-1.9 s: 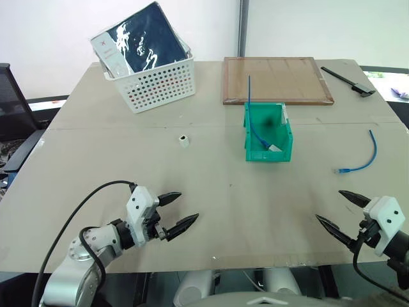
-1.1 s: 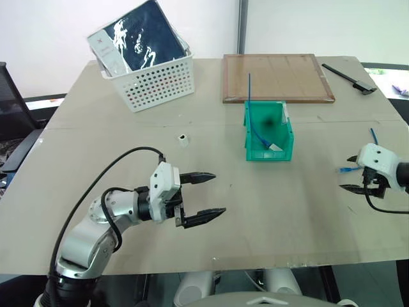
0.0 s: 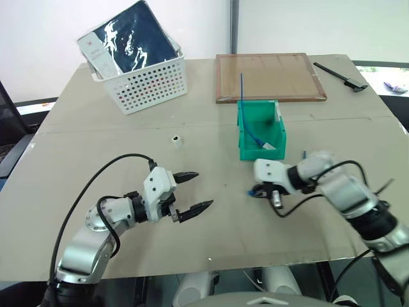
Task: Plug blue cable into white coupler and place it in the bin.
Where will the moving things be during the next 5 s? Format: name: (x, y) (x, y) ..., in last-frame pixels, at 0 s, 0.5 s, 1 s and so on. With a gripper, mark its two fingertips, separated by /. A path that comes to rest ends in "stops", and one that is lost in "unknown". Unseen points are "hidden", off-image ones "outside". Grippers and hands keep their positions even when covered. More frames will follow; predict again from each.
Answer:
blue network cable: (284, 182) (267, 184) (267, 184) (267, 183) (315, 153) (319, 137) (317, 136) (315, 137) (323, 135) (320, 134) (317, 132)
left gripper: (199, 173)/(213, 200) (201, 174)/(212, 200) (228, 177)/(232, 204) (235, 187)/(237, 192) (264, 157)/(266, 165) (270, 144)/(272, 152) (267, 143)/(268, 152) (266, 144)/(266, 153) (265, 146)/(267, 154) (241, 142)/(247, 150) (180, 128)/(198, 140)
right gripper: (251, 189)/(251, 195) (239, 172)/(237, 203) (298, 186)/(281, 216) (304, 187)/(281, 213) (291, 179)/(271, 190) (282, 160)/(268, 162) (273, 148)/(266, 150) (270, 146)/(265, 148) stops

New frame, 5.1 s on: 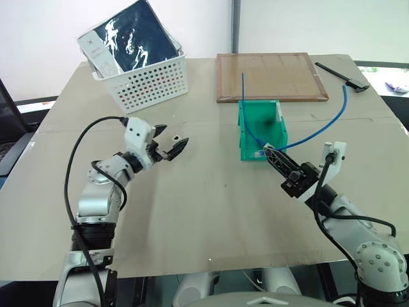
blue network cable: (316, 132) (307, 136) (309, 138) (297, 113) (252, 115) (230, 123) (213, 133) (209, 135) (210, 140) (198, 120) (208, 53)
white coupler: (180, 141) (180, 141) (181, 145) (231, 170) (233, 175) (234, 178) (233, 179) (235, 180) (235, 182) (230, 164) (245, 110)
left gripper: (167, 125)/(189, 138) (168, 136)/(187, 148) (181, 142)/(191, 145) (237, 168)/(240, 175) (237, 173)/(241, 181) (236, 176)/(242, 184) (236, 177)/(241, 184) (237, 177)/(242, 185) (238, 179)/(243, 186) (235, 163)/(240, 169) (252, 112)/(256, 115)
right gripper: (267, 145)/(263, 148) (262, 151)/(258, 153) (263, 153)/(259, 155) (258, 157)/(254, 161) (240, 162)/(238, 168) (231, 166)/(230, 171) (229, 169)/(230, 175) (228, 169)/(229, 175) (229, 172)/(231, 178) (266, 125)/(251, 160) (308, 159)/(279, 181)

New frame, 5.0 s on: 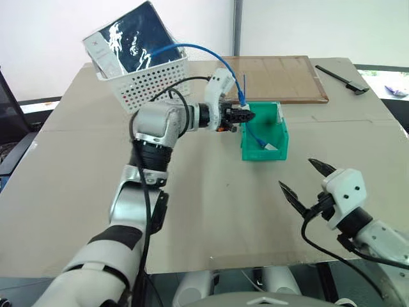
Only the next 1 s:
blue network cable: (208, 53) (243, 109) (248, 110)
white coupler: (245, 110) (265, 138) (269, 138)
left gripper: (252, 112)/(256, 115) (263, 110)/(266, 115) (201, 146)/(215, 159)
right gripper: (308, 159)/(279, 181) (315, 159)/(281, 178) (326, 152)/(303, 177)

